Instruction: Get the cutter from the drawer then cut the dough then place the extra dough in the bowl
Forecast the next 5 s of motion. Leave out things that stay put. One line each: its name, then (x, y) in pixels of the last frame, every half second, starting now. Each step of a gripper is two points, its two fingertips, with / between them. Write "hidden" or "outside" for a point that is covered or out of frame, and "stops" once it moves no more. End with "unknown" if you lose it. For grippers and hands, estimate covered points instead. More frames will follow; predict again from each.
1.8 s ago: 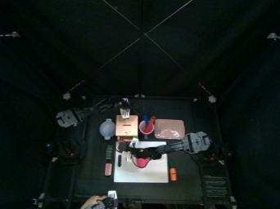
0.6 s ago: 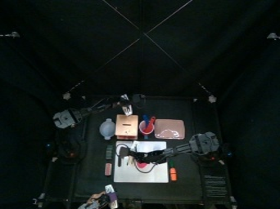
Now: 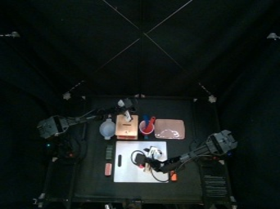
small metal cutter: (157, 154) (157, 154) (157, 154) (157, 154) (153, 155) (145, 158) (142, 160) stops
left gripper: (138, 112)/(139, 113) (137, 127)/(137, 129) (134, 134)/(134, 135) (132, 140)/(132, 141) (131, 141)/(131, 142) (130, 141)/(130, 142) (127, 140)/(127, 141) stops
right gripper: (145, 149)/(143, 155) (158, 148)/(155, 157) (158, 149)/(155, 156) (158, 151)/(156, 155) (153, 153)/(151, 157) (145, 156)/(144, 160) (143, 158)/(141, 162) (142, 159)/(141, 162) stops

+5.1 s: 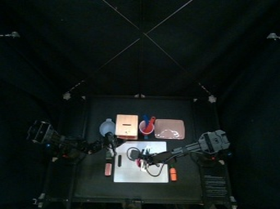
left gripper: (127, 140)/(127, 141) (131, 147)/(131, 148) (136, 152)/(136, 155) (140, 155)/(139, 161) (138, 156)/(137, 162) (139, 158)/(138, 163) (138, 159)/(137, 164) (138, 157)/(137, 163) (139, 158)/(138, 163) stops
right gripper: (142, 157)/(140, 165) (147, 156)/(147, 164) (151, 154)/(152, 163) (150, 152)/(152, 160) (149, 151)/(152, 154) (147, 156)/(148, 163) (147, 158)/(146, 168) (146, 157)/(145, 167) (144, 157)/(144, 166) (144, 158)/(144, 165) (144, 160)/(144, 163)

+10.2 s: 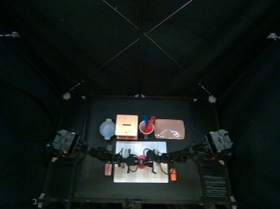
left gripper: (139, 161)/(138, 162) (139, 161)/(138, 162) (139, 161)/(138, 162) (139, 161)/(139, 162) (139, 161)/(138, 163) (138, 162)/(138, 164) (137, 159)/(137, 165) (137, 158)/(136, 165) (136, 157)/(135, 161) (137, 154)/(137, 156) (139, 155)/(138, 157)

